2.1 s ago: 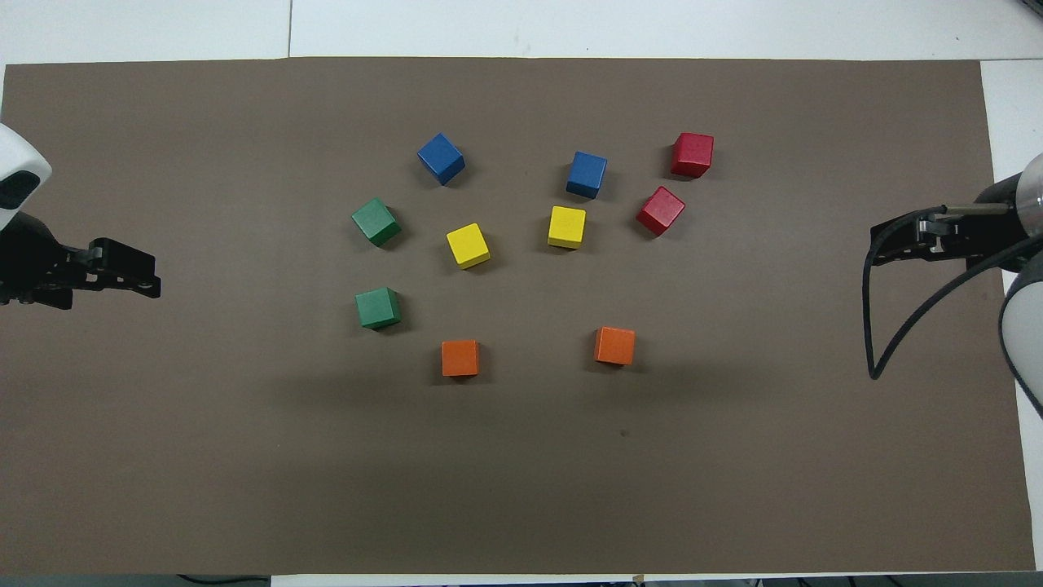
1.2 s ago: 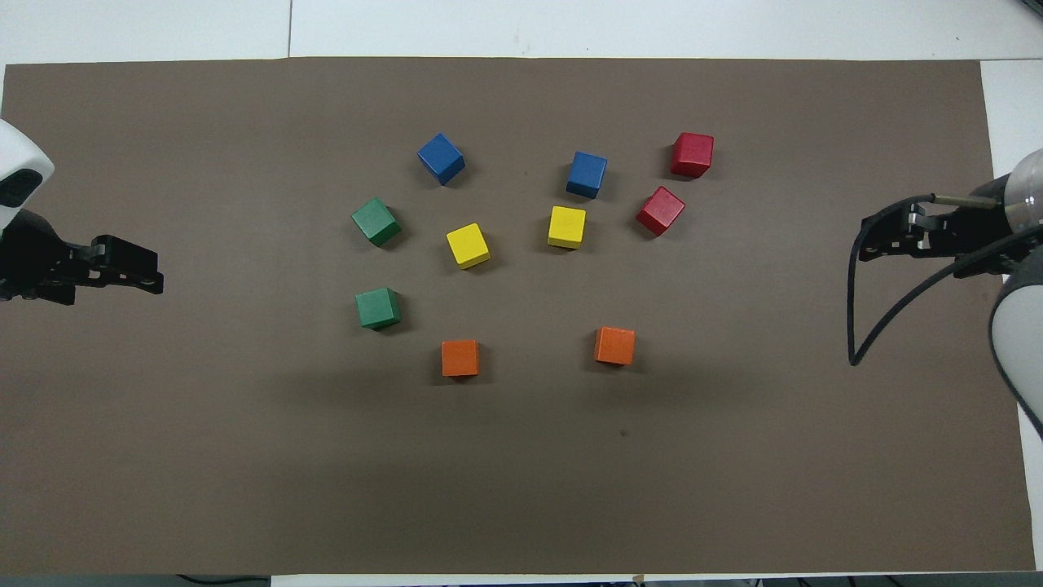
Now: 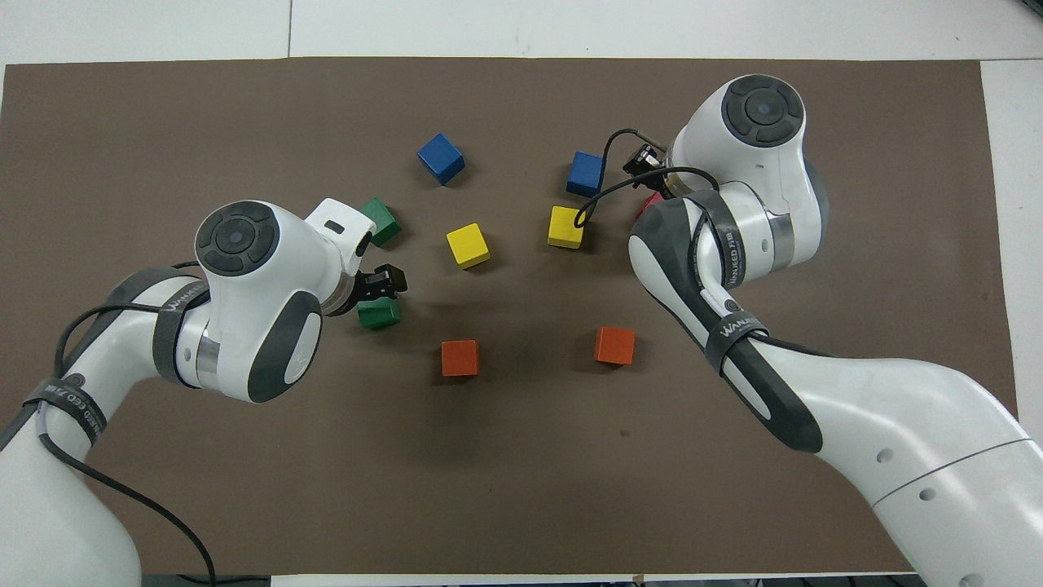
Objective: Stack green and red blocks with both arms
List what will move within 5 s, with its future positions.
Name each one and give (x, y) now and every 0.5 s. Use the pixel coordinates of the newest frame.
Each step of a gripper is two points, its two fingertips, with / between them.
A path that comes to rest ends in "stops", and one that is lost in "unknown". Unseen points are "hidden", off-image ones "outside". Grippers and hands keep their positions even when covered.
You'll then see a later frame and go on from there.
green block: (378, 308) (375, 307) (332, 290) (226, 254) (201, 250) (197, 249) (197, 249) (197, 249) (197, 249) hidden hidden
green block: (376, 222) (376, 222) (376, 222) (376, 222) (376, 222) (376, 222) (376, 222) (376, 222) (376, 222) (376, 222) (330, 229)
red block: (660, 210) (660, 210) (660, 210) (719, 215) (818, 222) (835, 237) (829, 239) (828, 238) hidden (828, 238) (828, 238)
robot's left gripper: (389, 290)/(331, 306) (410, 300)/(357, 315) (348, 288)/(315, 296) (199, 243)/(163, 248) (209, 246)/(176, 250) (214, 252)/(180, 256) (225, 197)/(163, 210) (350, 169)/(303, 206) (384, 188)/(339, 223) (397, 204)/(359, 234) (356, 220)/(325, 235)
robot's right gripper: (687, 220)/(640, 185) (681, 219)/(636, 186) (676, 222)/(640, 194) (671, 219)/(645, 202) (826, 216)/(789, 208) (852, 242)/(819, 239) (840, 236)/(808, 234) (855, 222)/(796, 220) (788, 175)/(724, 168) (737, 151)/(679, 141) (723, 148)/(667, 138)

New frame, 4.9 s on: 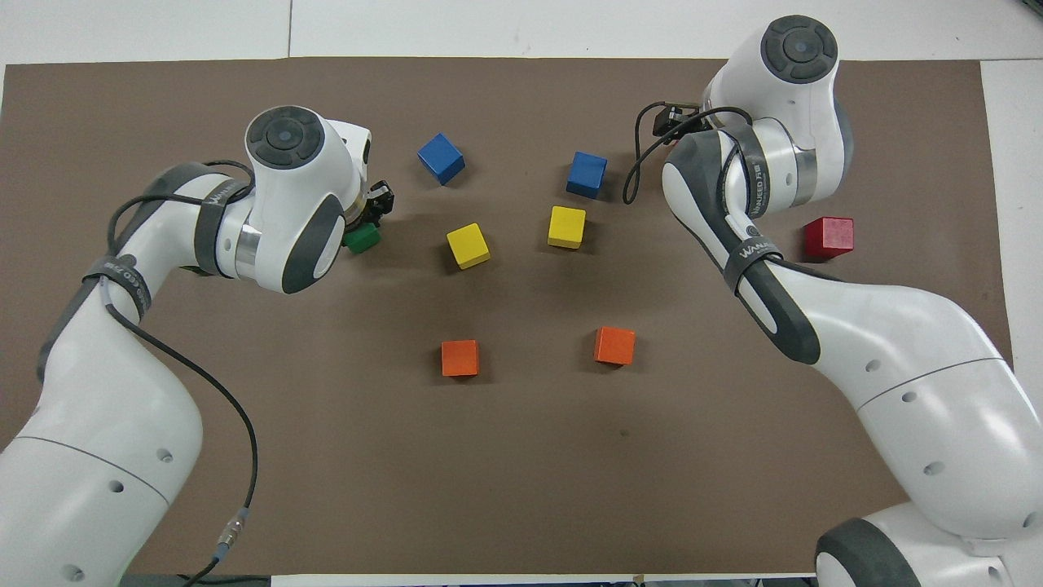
green block: (359, 230) (160, 226) (160, 238) (171, 239) stops
robot's left gripper: (370, 220)/(342, 237) (175, 223)/(136, 228) (184, 234)/(148, 237) (190, 238)/(155, 240) (196, 238)/(161, 240) (196, 238)/(161, 240) (189, 243)/(127, 247) (114, 274)/(37, 280) (123, 273)/(47, 282) (129, 272)/(52, 283) (111, 287)/(30, 298)
robot's right gripper: (724, 148)/(668, 138) (706, 159)/(670, 153) (715, 162)/(682, 157) (839, 207)/(803, 204) (853, 229)/(818, 226) (856, 234)/(813, 228) (867, 230)/(807, 223) (940, 233)/(862, 227) (973, 273)/(886, 268) stops

